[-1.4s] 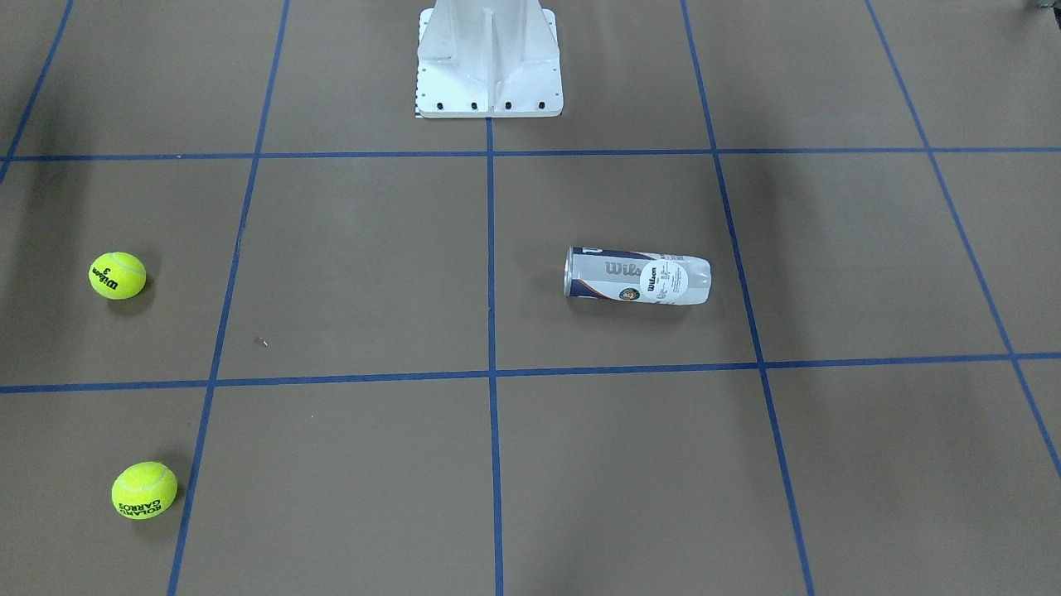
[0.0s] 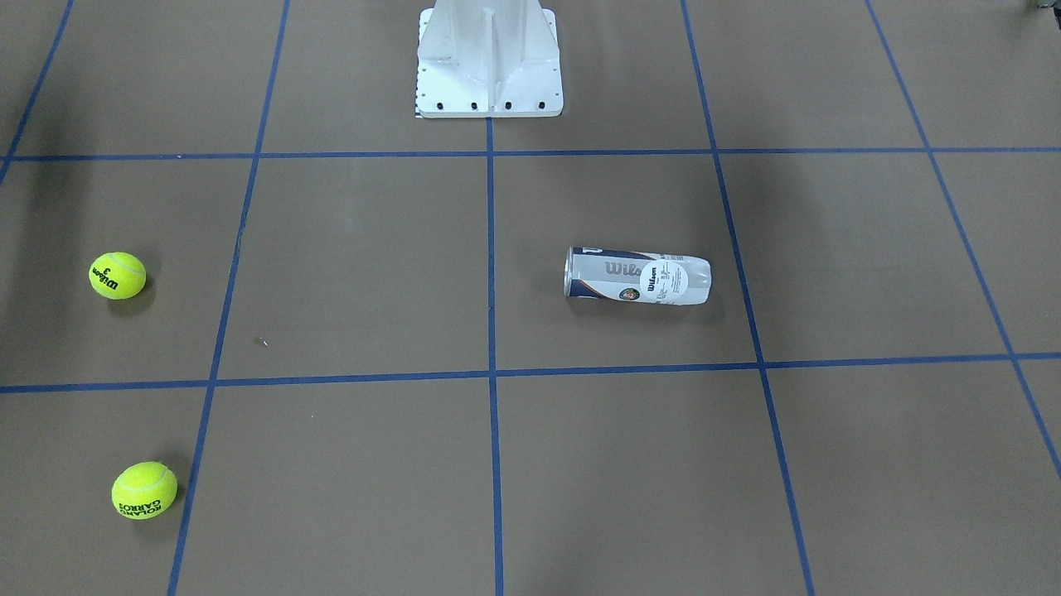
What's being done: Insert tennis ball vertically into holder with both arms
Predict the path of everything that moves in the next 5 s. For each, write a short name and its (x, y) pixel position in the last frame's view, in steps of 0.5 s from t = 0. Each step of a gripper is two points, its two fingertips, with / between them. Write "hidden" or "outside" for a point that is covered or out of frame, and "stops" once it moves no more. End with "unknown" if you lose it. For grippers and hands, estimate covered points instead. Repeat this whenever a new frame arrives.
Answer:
robot's left gripper: outside (1051, 297)/(979, 256) (870, 337)/(803, 287) (710, 320)/(668, 264) (631, 300)/(605, 244) (596, 283)/(579, 228) (576, 271)/(564, 218) (570, 270)/(560, 219) stops

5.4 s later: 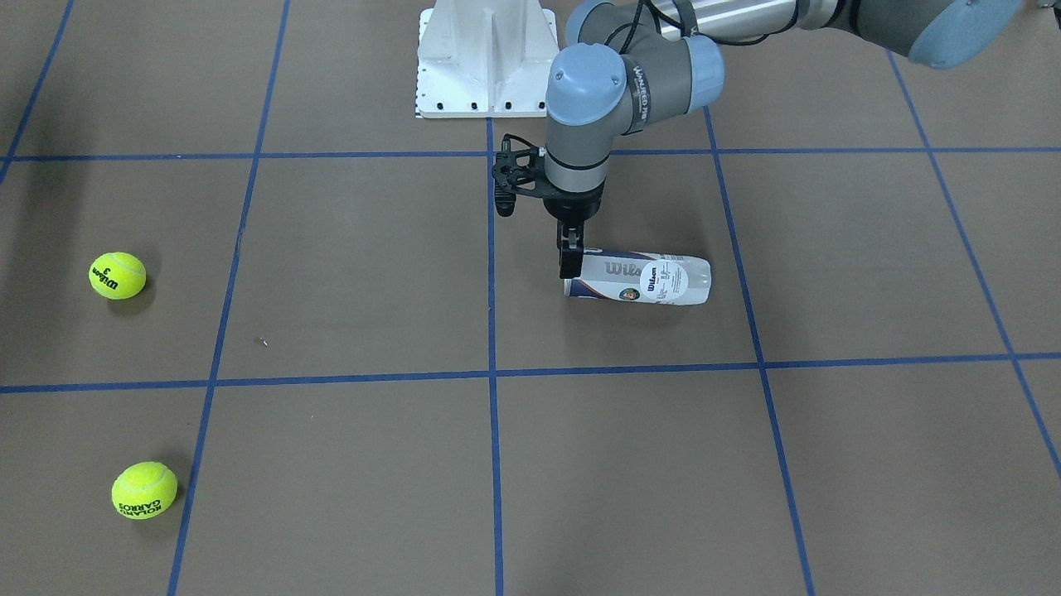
Wilson tennis ball can: (638, 276) (638, 276) (638, 276) (638, 277) (621, 275) (568, 265) (516, 254) (478, 251) (488, 267) (497, 277) (505, 280)
robot's left gripper: (567, 276)/(565, 228) (569, 281)/(568, 234) (567, 294)/(567, 247) (568, 296)/(567, 249) (567, 295)/(566, 256) (543, 283)/(541, 246) (473, 265)/(453, 226) (436, 248)/(403, 205) (475, 252)/(435, 207) (517, 280)/(472, 235) (526, 288)/(483, 245)

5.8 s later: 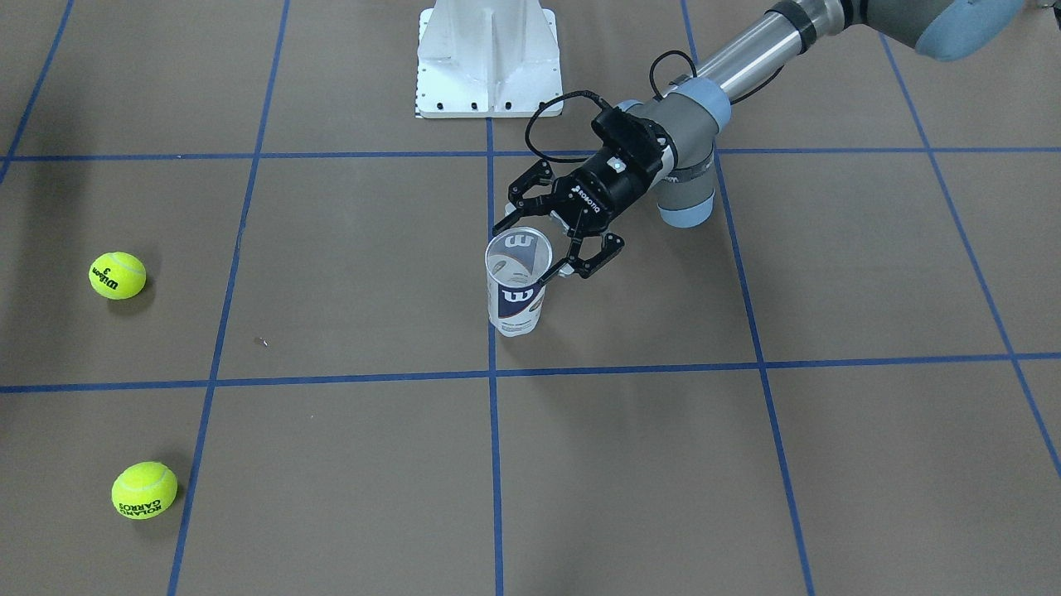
robot's left gripper: (538, 279)/(496, 236) (546, 284)/(504, 241) (549, 291)/(507, 249) (549, 291)/(507, 249) (556, 292)/(507, 244) (557, 291)/(506, 241) (563, 275)/(510, 222) (623, 247)/(573, 194) (659, 268)/(612, 221) (645, 277)/(601, 233) (634, 274)/(592, 229)

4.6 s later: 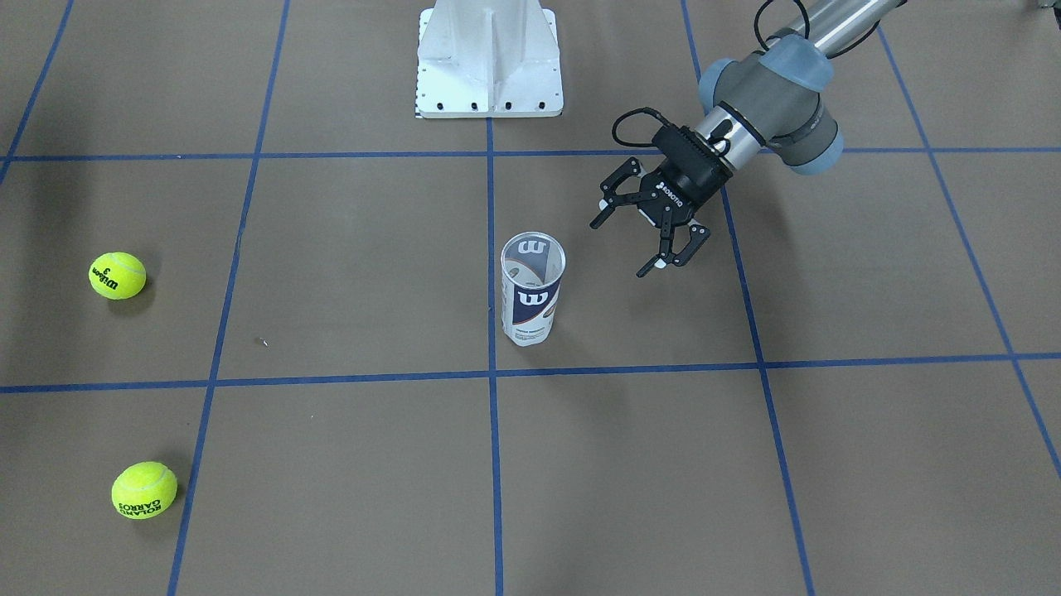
yellow Wilson tennis ball: (118, 275) (118, 275) (118, 275) (118, 275) (118, 275) (118, 275) (120, 275) (122, 275) (125, 277) (132, 282) (138, 286)
robot's left gripper: (637, 275)/(595, 230) (636, 274)/(594, 230) (641, 276)/(599, 233) (641, 277)/(599, 233) (642, 278)/(600, 235) (642, 278)/(601, 234) (643, 278)/(601, 235) (645, 278)/(603, 235) (644, 278)/(602, 235) (643, 281)/(601, 238) (610, 287)/(571, 244)
robot's right gripper: outside outside (54, 237)/outside (99, 250)/(33, 260) (120, 255)/(56, 266) (137, 262)/(75, 273) (151, 270)/(89, 283) (153, 273)/(92, 285) (155, 277)/(110, 288) (153, 284)/(107, 298) (168, 292)/(119, 308)

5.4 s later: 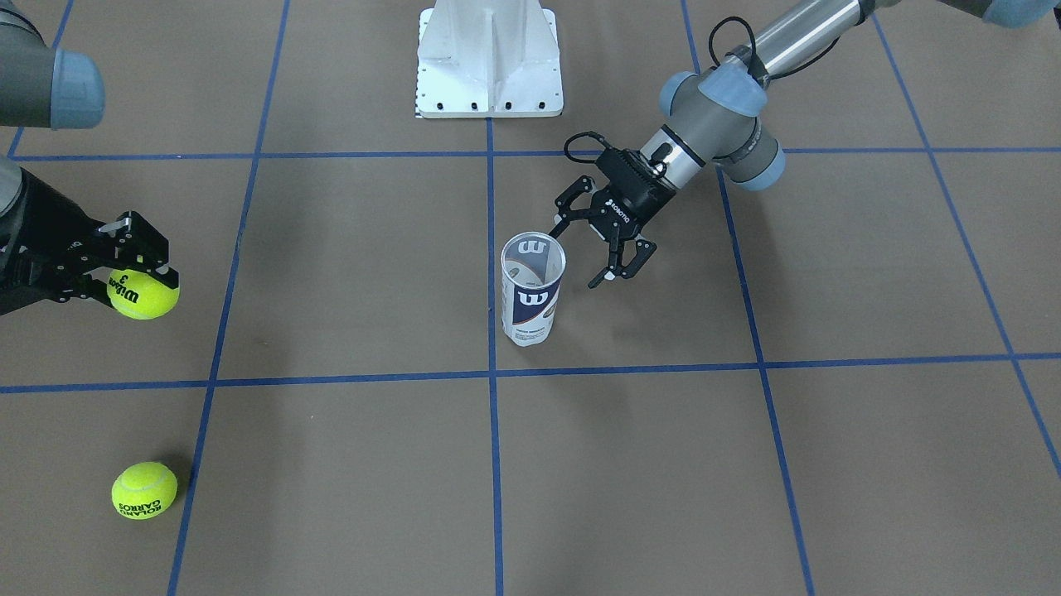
yellow Wilson tennis ball: (143, 290) (143, 290) (143, 290) (143, 290) (143, 290) (143, 290) (143, 290) (184, 282) (262, 269) (341, 255) (417, 243)
robot's left gripper: (588, 287)/(549, 244) (572, 300)/(531, 259) (571, 301)/(530, 260) (567, 315)/(523, 277) (560, 321)/(516, 283) (557, 323)/(513, 285) (551, 329)/(507, 291) stops
robot's right gripper: (177, 286)/(127, 305) (176, 285)/(127, 305) (178, 283)/(128, 304) (178, 283)/(128, 304) (177, 284)/(128, 304) (178, 284)/(129, 304) (176, 284)/(127, 304) (184, 285)/(134, 306) (213, 278)/(162, 301) (342, 257)/(291, 277) (456, 235)/(402, 254)

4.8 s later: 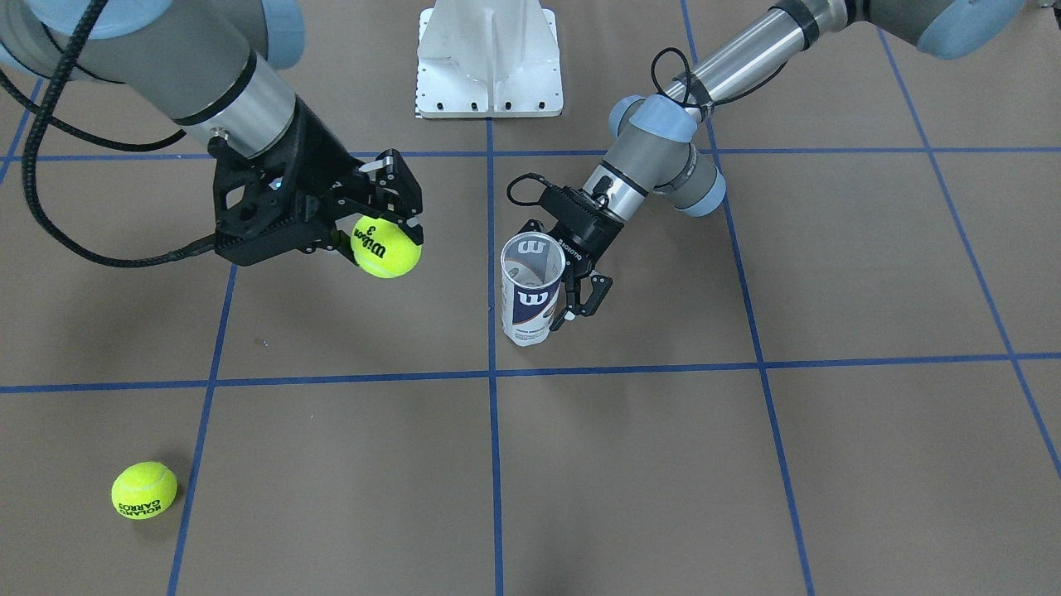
yellow Wilson tennis ball: (386, 247) (460, 239) (514, 235) (524, 239) (535, 244) (535, 247) (532, 252) (529, 294) (527, 320) stops
robot's right gripper: (414, 243)/(362, 262) (505, 229)/(449, 248) (558, 233)/(503, 251) (571, 240)/(518, 256) (568, 243)/(516, 258) (561, 247)/(509, 261) (564, 242)/(506, 258) (573, 233)/(500, 254) (575, 230)/(502, 251) (571, 229)/(498, 249) (472, 273)/(390, 284)

